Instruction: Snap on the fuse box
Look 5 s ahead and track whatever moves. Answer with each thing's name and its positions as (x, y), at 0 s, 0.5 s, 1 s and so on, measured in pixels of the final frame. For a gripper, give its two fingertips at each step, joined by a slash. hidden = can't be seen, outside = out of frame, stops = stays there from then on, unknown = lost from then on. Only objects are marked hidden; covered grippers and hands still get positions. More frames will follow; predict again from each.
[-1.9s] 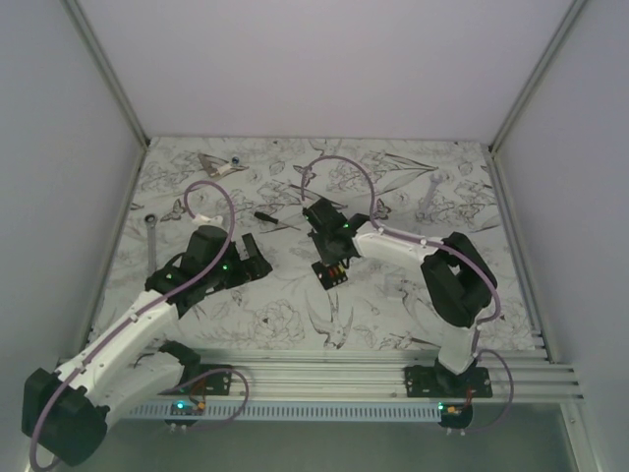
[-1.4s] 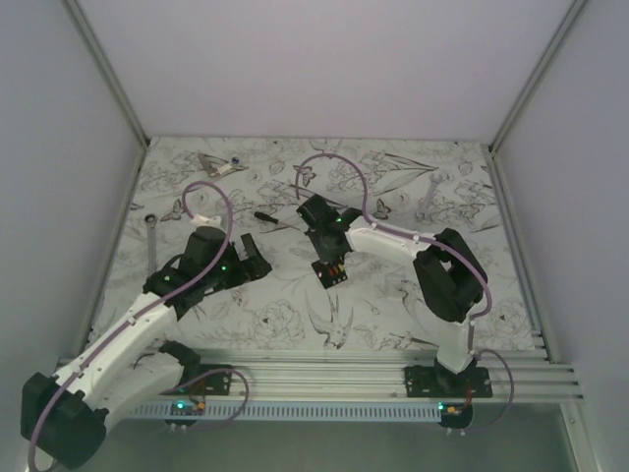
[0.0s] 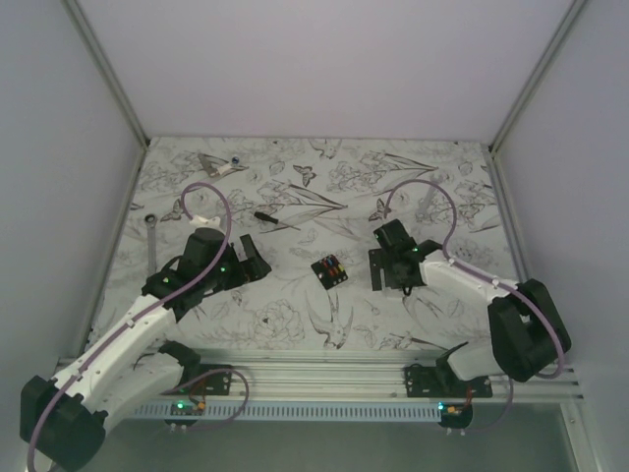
clear plastic fuse box cover: (394, 285) (372, 280) (350, 274) (332, 269) (330, 268) (328, 268) (329, 268) stops
robot's left gripper: (239, 276)/(269, 267) (239, 277)/(269, 267) (232, 280)/(262, 267) (231, 283)/(260, 269) (232, 283)/(261, 269) (232, 282)/(261, 269) (232, 282)/(261, 268) (232, 282)/(261, 268) (233, 282)/(262, 269) (237, 285)/(265, 271) (275, 271)/(299, 262)
robot's right gripper: (379, 286)/(409, 283) (384, 287)/(401, 285) (335, 264)/(351, 256) (327, 275)/(342, 265) (326, 274)/(340, 264) (322, 272)/(336, 262) (321, 275)/(341, 261) (320, 270)/(336, 259) (324, 266)/(339, 258) (329, 265)/(340, 261) (339, 259)/(351, 257)

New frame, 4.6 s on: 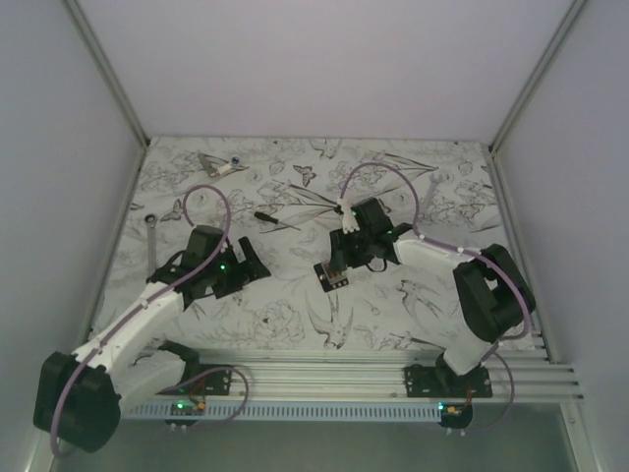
robot's left gripper: (242, 286)/(269, 273) (287, 267)/(308, 260) (312, 272)/(328, 267) (320, 274)/(328, 273) (323, 274)/(326, 273) (321, 276)/(324, 275) (312, 276)/(322, 272) (264, 273)/(288, 260) (246, 280)/(271, 264) stops
robot's right gripper: (330, 268)/(343, 264) (341, 265)/(350, 264) (340, 273)/(345, 273) (338, 271)/(342, 271) (336, 269)/(341, 268) (332, 264)/(336, 263) (333, 266)/(342, 261) (312, 271)/(333, 256) (316, 276)/(330, 266) stops

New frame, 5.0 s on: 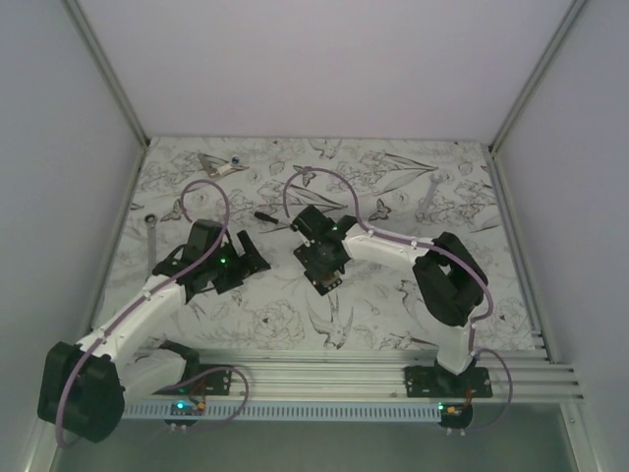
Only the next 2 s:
robot's left gripper: (242, 281)/(268, 266) (201, 264)/(234, 249) (170, 257)/(203, 247) (193, 247)/(225, 245) (196, 245)/(228, 245)
robot's right gripper: (318, 279)/(336, 265) (357, 234)/(389, 225) (427, 235)/(459, 242) (421, 231)/(453, 234) (420, 227)/(453, 230)

